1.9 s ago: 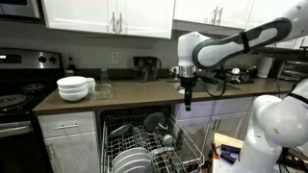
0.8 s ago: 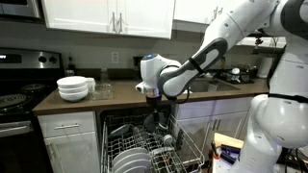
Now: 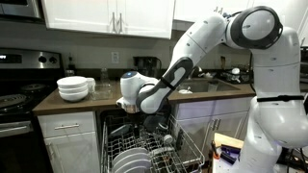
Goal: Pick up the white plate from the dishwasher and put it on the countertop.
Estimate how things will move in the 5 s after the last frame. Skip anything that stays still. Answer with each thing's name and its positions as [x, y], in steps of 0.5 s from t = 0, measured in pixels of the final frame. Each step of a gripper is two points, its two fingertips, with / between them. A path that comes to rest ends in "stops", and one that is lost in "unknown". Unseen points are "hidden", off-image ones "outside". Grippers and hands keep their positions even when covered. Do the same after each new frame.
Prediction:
white plate: [131, 161] [131, 161] [131, 161] [131, 161] [131, 161] [130, 159] [130, 158] [130, 157] [131, 153] [133, 143] [133, 129]
gripper: [136, 126]/[137, 137] [137, 127]/[138, 139] [131, 135]/[132, 148] [129, 141]/[131, 154] [131, 140]/[132, 153] [132, 145]/[133, 153] [132, 147]/[132, 149] [132, 147]/[132, 148] [133, 146]/[134, 147] [136, 135]/[136, 135] [135, 121]/[136, 121]

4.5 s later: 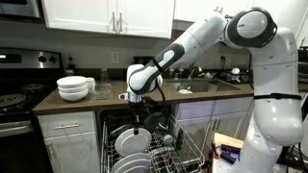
white plate: [133, 142] [133, 129] [135, 114] [137, 108] [139, 102] [140, 101] [140, 104] [140, 104] [140, 98] [142, 95] [143, 96]
gripper: [136, 134]/[136, 134] [135, 120]/[136, 120] [139, 109]/[139, 110] [142, 103]/[142, 104] [142, 100]/[142, 101] [142, 98]/[142, 99] [142, 101]/[142, 102] [142, 102]/[142, 103] [143, 96]/[143, 97] [144, 94]/[145, 95] [145, 93]/[145, 94]

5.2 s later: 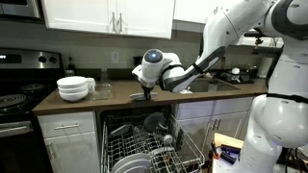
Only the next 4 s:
gripper: [145, 95]/[145, 96] [145, 95]/[145, 95] [146, 95]/[146, 95] [146, 93]/[146, 94] [143, 92]/[143, 93] [143, 93]/[143, 95] [144, 94]/[143, 99] [141, 95]/[141, 100] [140, 107]/[140, 109]

